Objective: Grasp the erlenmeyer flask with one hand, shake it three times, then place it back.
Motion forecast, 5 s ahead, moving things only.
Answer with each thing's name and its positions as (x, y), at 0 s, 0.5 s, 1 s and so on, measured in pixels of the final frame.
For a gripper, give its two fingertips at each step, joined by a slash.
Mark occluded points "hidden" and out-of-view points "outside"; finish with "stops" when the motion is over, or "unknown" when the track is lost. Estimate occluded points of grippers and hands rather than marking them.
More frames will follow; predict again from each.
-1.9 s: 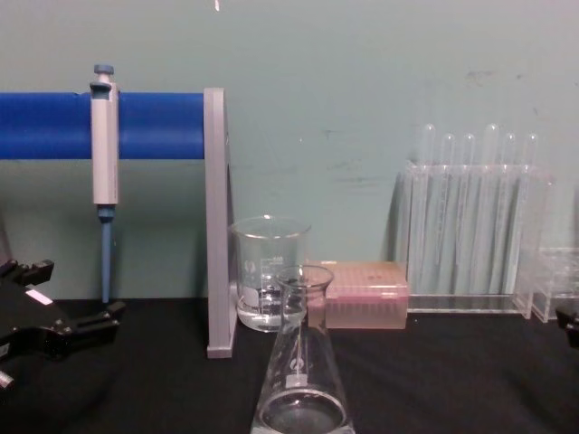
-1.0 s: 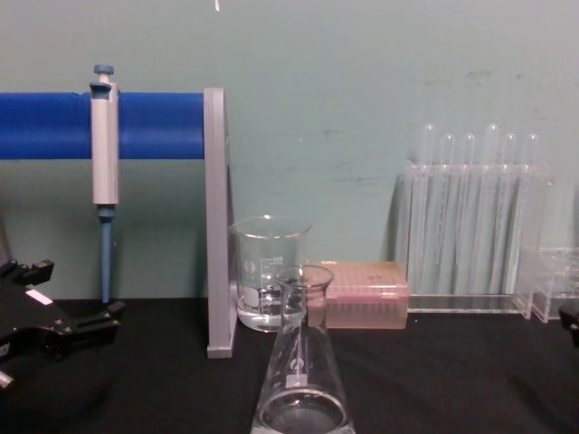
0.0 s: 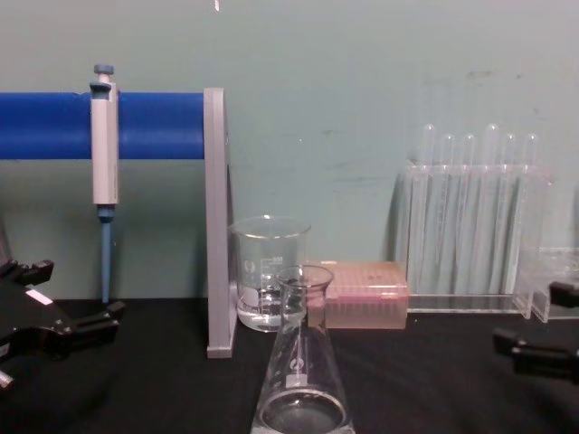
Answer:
robot's right gripper: (497, 335)/(552, 289) (438, 343)/(487, 292) (395, 345)/(440, 291) (360, 344)/(404, 289) (329, 340)/(373, 287) (301, 335)/(347, 287) (276, 330)/(323, 286) (263, 332)/(311, 289) (257, 331)/(306, 290) (257, 330)/(306, 289) (262, 325)/(300, 293)

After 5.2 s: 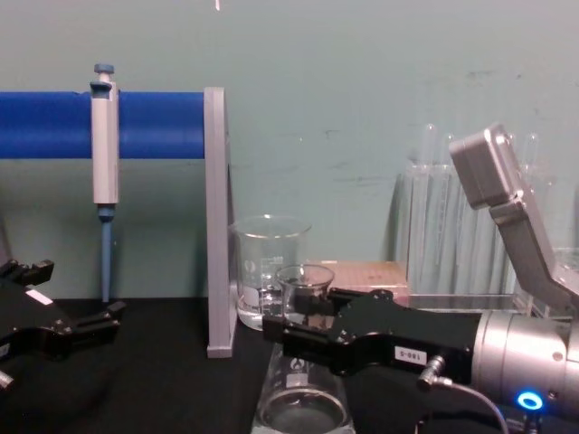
glass erlenmeyer flask: (303, 362) (301, 349) (299, 337) (310, 304) (340, 264) (355, 260) (345, 265) (302, 276) (292, 281) (353, 264) (437, 258)
robot's right gripper: (267, 321)/(296, 297) (271, 318)/(293, 299) (272, 310)/(295, 292) (280, 235)/(305, 222) (319, 193)/(348, 184) (337, 199)/(368, 190) (323, 200)/(354, 189) (264, 212)/(295, 197) (248, 217)/(280, 201) (309, 200)/(342, 187) (422, 188)/(459, 179)

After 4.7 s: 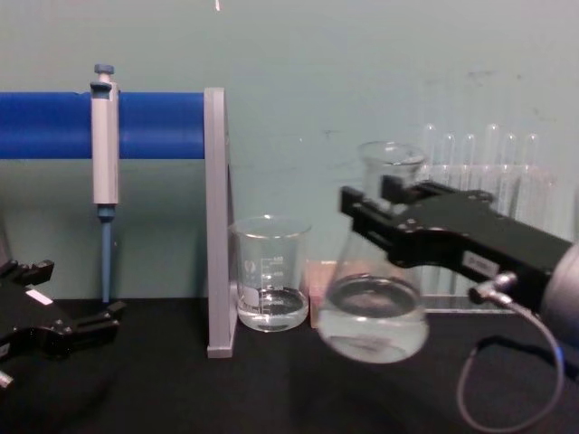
glass erlenmeyer flask: (377, 257) (478, 258) (489, 261) (411, 269) (351, 285) (299, 303) (336, 281) (434, 260) (424, 263) (413, 266) (368, 269)
robot's right gripper: (349, 193)/(383, 181) (464, 193)/(501, 186) (478, 196)/(516, 189) (384, 205)/(418, 194) (289, 226)/(321, 208) (256, 240)/(288, 220) (298, 219)/(331, 203) (404, 200)/(438, 188) (468, 199)/(505, 189) (436, 201)/(471, 190) (332, 209)/(364, 194)

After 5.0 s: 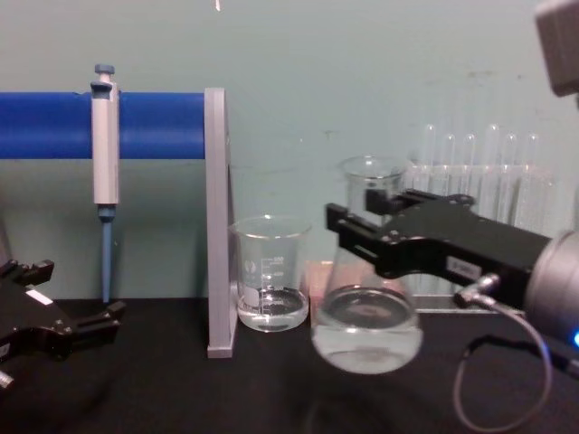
glass erlenmeyer flask: (368, 269) (320, 279) (313, 283) (317, 296) (320, 313) (316, 339) (311, 353) (307, 361) stops
robot's right gripper: (332, 209)/(364, 194) (283, 218)/(315, 203) (277, 221)/(309, 206) (282, 228)/(312, 212) (285, 257)/(313, 240) (280, 287)/(307, 270) (273, 306)/(299, 289) (270, 316)/(296, 298) (270, 321)/(296, 304) (270, 322)/(297, 304) (261, 335)/(304, 307)

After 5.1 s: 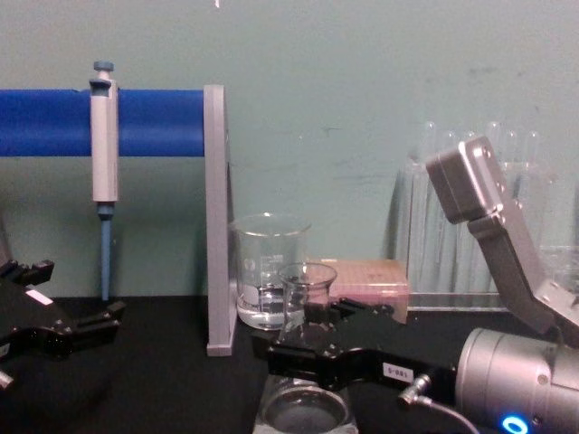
robot's right gripper: (258, 337)/(306, 305) (254, 338)/(313, 299) (254, 336)/(313, 297) (274, 330)/(331, 291) (328, 327)/(386, 292) (423, 279)/(488, 257) (438, 275)/(506, 259) (435, 292)/(502, 278) stops

